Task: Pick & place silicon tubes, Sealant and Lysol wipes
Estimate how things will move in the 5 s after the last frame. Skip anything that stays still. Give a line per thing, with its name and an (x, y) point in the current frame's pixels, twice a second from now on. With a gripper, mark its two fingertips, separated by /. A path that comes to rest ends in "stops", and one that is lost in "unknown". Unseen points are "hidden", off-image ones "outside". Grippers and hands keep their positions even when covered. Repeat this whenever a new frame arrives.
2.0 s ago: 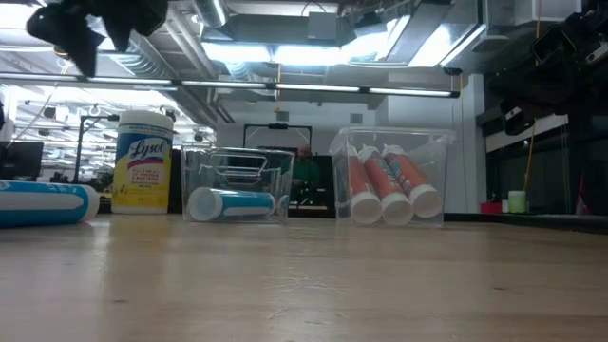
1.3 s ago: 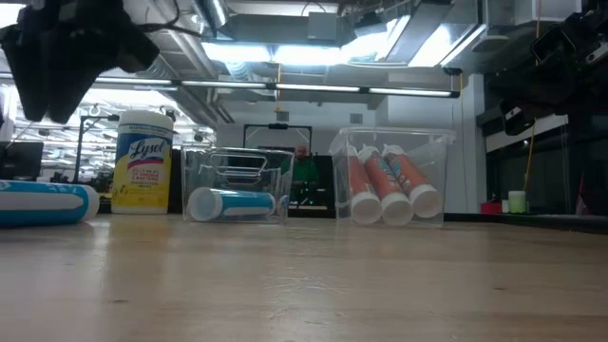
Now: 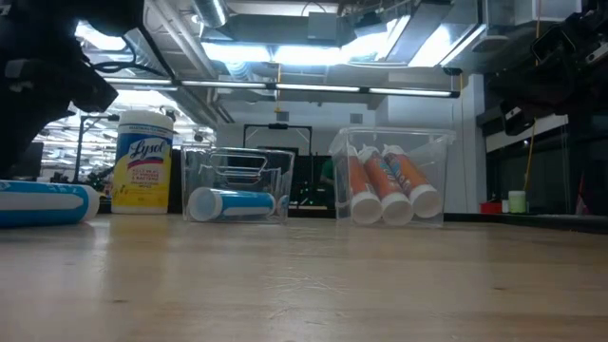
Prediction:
robot's left gripper: outside outside/(8, 170) outside/(21, 171) outside/(15, 157) (5, 146)/outside outside outside outside outside outside outside

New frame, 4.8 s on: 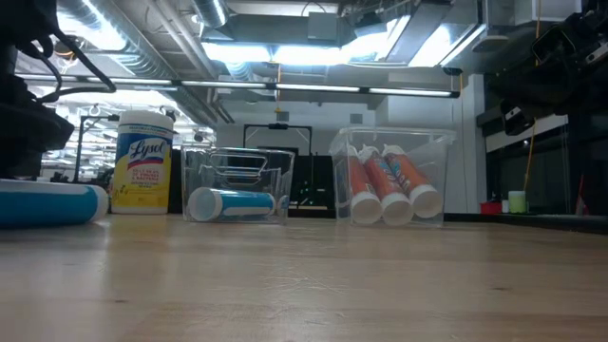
blue and white sealant tube: (31, 203) (39, 189) (51, 158) (81, 110) (141, 36) hidden hidden hidden hidden hidden hidden
robot's left gripper: outside outside (2, 171)/(41, 152) (61, 137)/(94, 110) (175, 52)/(191, 13) outside outside outside outside outside outside

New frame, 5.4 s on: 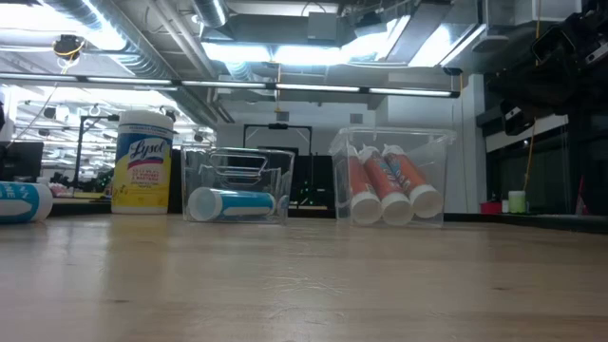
robot's left gripper: outside outside outside outside outside outside outside outside outside outside (272, 12)/outside
robot's right gripper: (489, 87)/(488, 87) (489, 86)/(488, 87) (489, 86)/(488, 87) (489, 86)/(488, 87) (489, 86)/(488, 87) (490, 42)/(489, 43) outside outside outside outside outside

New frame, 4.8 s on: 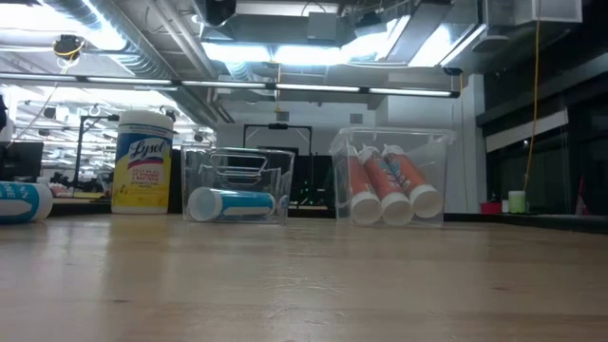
blue and white sealant tube: hidden (259, 16) (252, 34) (239, 57) (232, 86) (226, 115) (222, 136) (222, 144) (223, 147) (220, 159) (208, 197)
robot's left gripper: outside (266, 37)/(279, 11) (254, 56)/(269, 34) (239, 77)/(256, 61) (236, 117)/(256, 106) (213, 147)/(235, 142) (212, 148)/(234, 145) (210, 149)/(235, 145) stops

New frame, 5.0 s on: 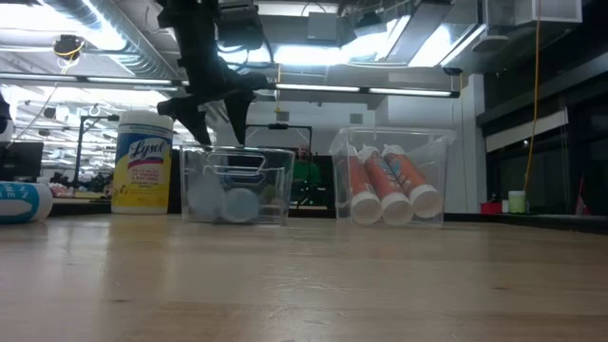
blue and white sealant tube: (208, 197) (223, 204) (223, 204) (215, 203) stops
blue and white sealant tube: (244, 204) (261, 205) (260, 205) (253, 205) stops
robot's left gripper: (210, 150)/(239, 143) (212, 130)/(240, 119) (138, 95)/(163, 79) (75, 98)/(92, 90) (28, 116)/(47, 119) outside outside outside outside outside/(16, 195) (18, 177)/(62, 176)

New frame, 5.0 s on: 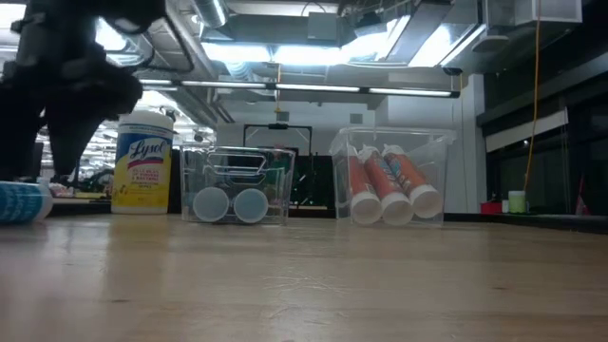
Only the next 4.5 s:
blue and white sealant tube: (13, 202) (12, 202) (11, 202) (6, 202) (9, 202) (9, 202) (11, 203) (24, 205) (36, 207) (69, 209)
robot's left gripper: (18, 177)/(62, 176) outside/(34, 153) outside outside outside outside outside outside outside outside

